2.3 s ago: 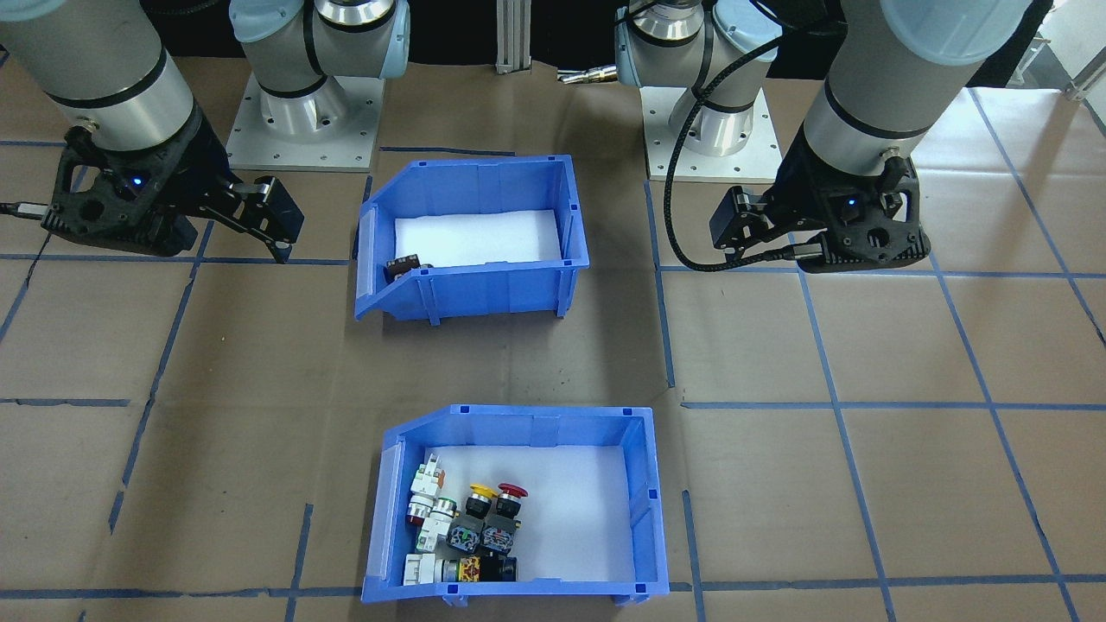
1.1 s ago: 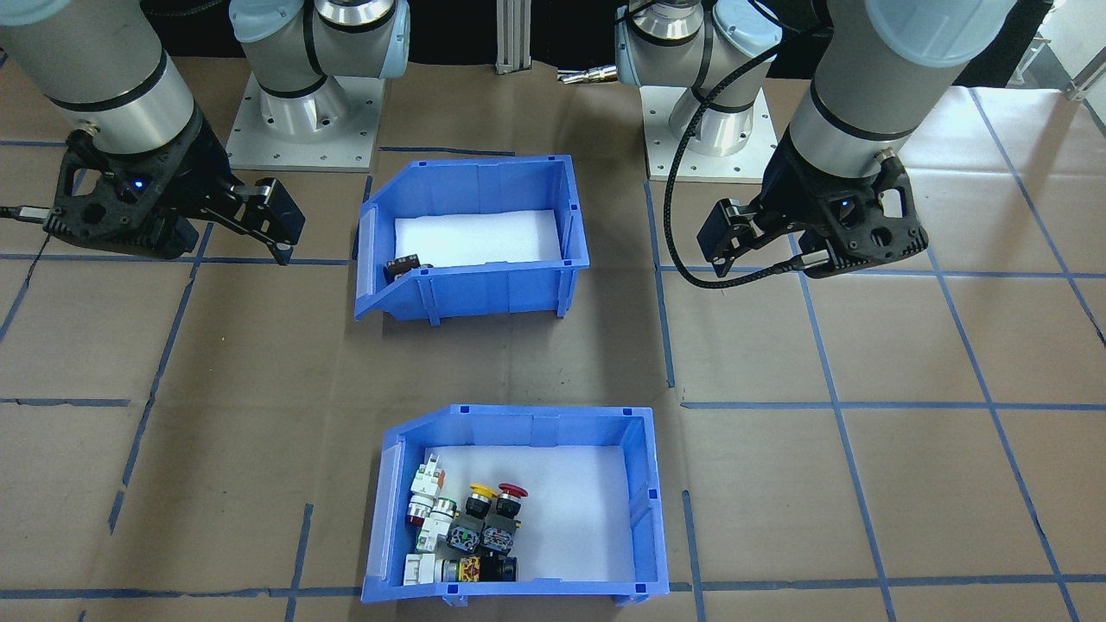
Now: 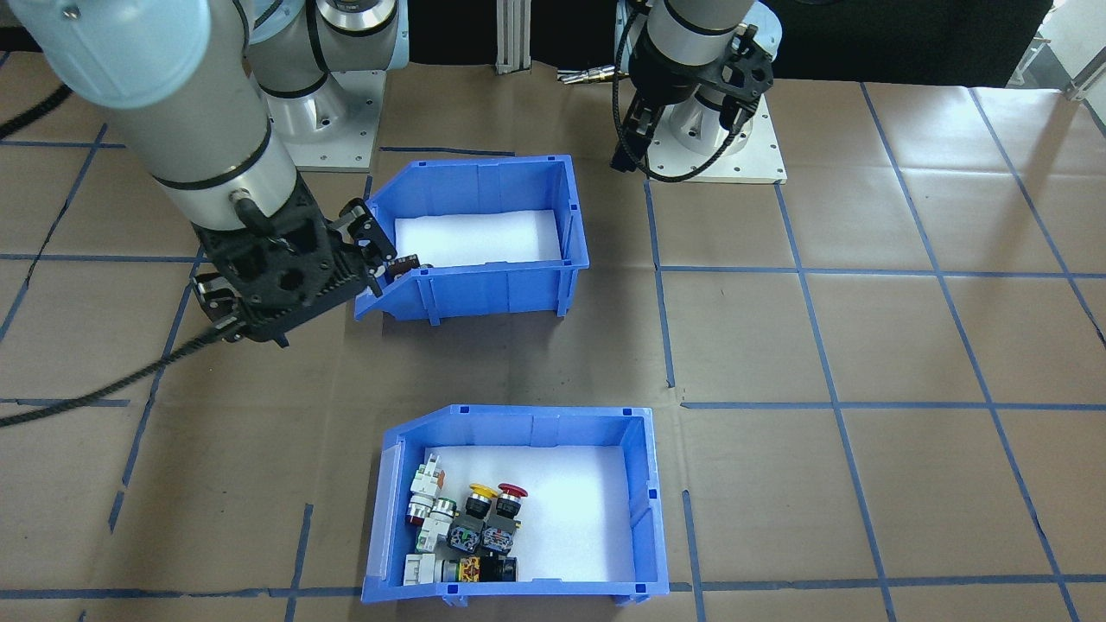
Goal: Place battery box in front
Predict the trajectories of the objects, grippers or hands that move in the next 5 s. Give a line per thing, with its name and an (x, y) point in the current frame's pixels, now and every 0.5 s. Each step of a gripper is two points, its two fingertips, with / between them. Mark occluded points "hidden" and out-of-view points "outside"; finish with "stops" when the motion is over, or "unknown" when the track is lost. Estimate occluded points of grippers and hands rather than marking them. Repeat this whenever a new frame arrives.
blue bin with black batteries: (472, 238) (472, 238) (472, 238) (472, 238) (472, 238) (472, 239) (475, 242) (478, 246) (500, 269) (535, 304) (559, 358)
blue bin with colored push buttons: (517, 501) (517, 501) (517, 501) (517, 501) (517, 503) (511, 505) (434, 514) (358, 522) (262, 506) (155, 475) (97, 429)
left gripper: (370, 306)/(290, 333) (444, 384)/(427, 371) (509, 440)/(528, 402) (559, 456)/(565, 420) (555, 455)/(558, 431) (543, 455)/(545, 441) (460, 459)/(464, 444) (377, 463)/(383, 448) (252, 442)/(260, 427) (101, 405)/(109, 392) (25, 356)/(33, 344)
right gripper: (619, 169)/(688, 155) (555, 156)/(593, 134) (513, 150)/(528, 124) (508, 159)/(515, 131) (501, 168)/(506, 149) (494, 177)/(497, 167) (486, 188)/(489, 178) (478, 200)/(482, 189) (499, 222)/(503, 212) (538, 252)/(541, 242) (566, 299)/(569, 288)

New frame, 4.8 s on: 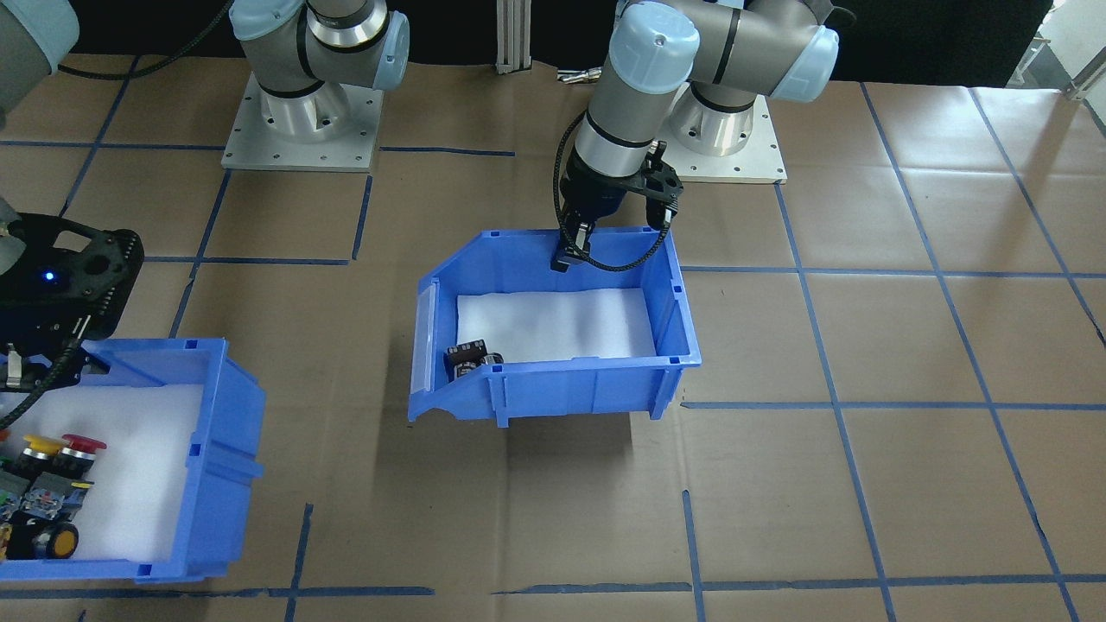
blue bin with black batteries: (555, 325) (566, 402) (534, 440) (498, 474) (468, 503) stops
blue bin with colored push buttons: (93, 458) (103, 392) (125, 357) (148, 325) (178, 297) (242, 283) (305, 270) (353, 265) (401, 260) (430, 260) (442, 265)
left gripper: (14, 384)/(22, 371) (39, 319)/(46, 308) (88, 286)/(95, 277) (140, 256)/(146, 248) (194, 230)/(199, 223) (259, 219)/(263, 212) (324, 208)/(327, 201) (371, 204)/(374, 197) (418, 200)/(420, 193) (447, 202)/(449, 192) (459, 207)/(462, 194)
right gripper: (560, 270)/(563, 259) (574, 337)/(578, 325) (546, 379)/(552, 364) (513, 418)/(522, 399) (496, 440)/(512, 417) (556, 379)/(594, 351) (616, 317)/(676, 285) (647, 259)/(716, 241) (677, 201)/(755, 197) (692, 174)/(775, 178) (694, 177)/(776, 181)

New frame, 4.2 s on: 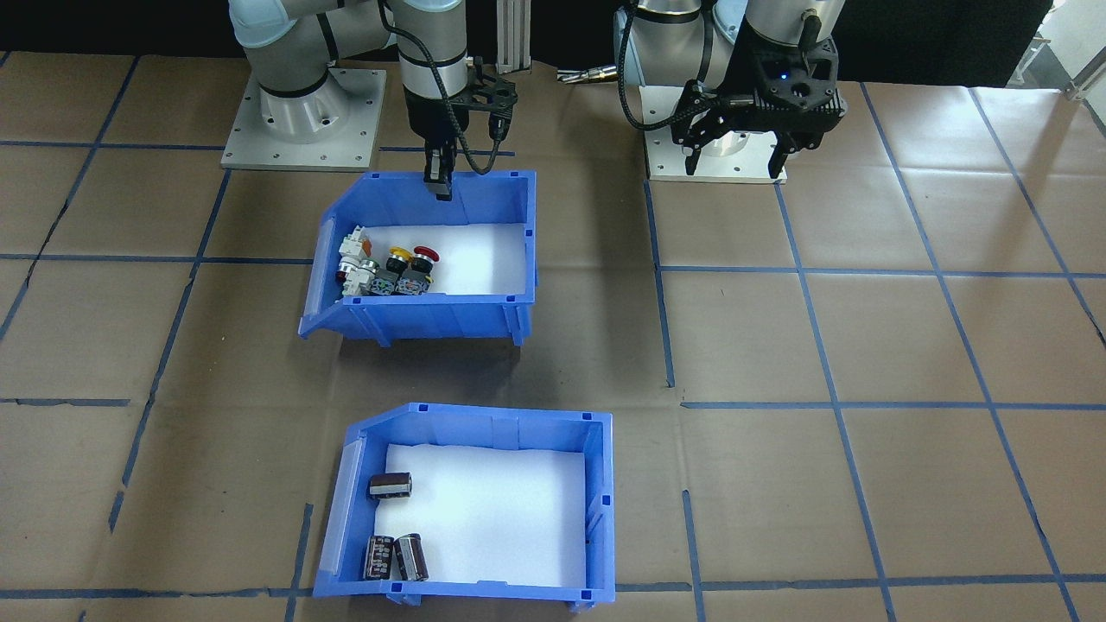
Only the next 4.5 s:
blue bin with colored push buttons: (423, 257) (435, 262) (447, 268) (456, 271) stops
left gripper: (441, 199)/(442, 192) (453, 204)/(455, 193) (465, 210)/(468, 194) (471, 217)/(475, 195) (460, 229)/(466, 194) (421, 233)/(404, 204) (364, 233)/(308, 221) (307, 233)/(213, 238) (299, 247)/(199, 247) (296, 262)/(196, 255)
right gripper: (691, 173)/(774, 176) (693, 175)/(775, 179) (695, 178)/(777, 183) (697, 180)/(778, 185) (698, 181)/(779, 185) (702, 188)/(784, 191) (707, 198)/(791, 201) (713, 208)/(798, 211) stops

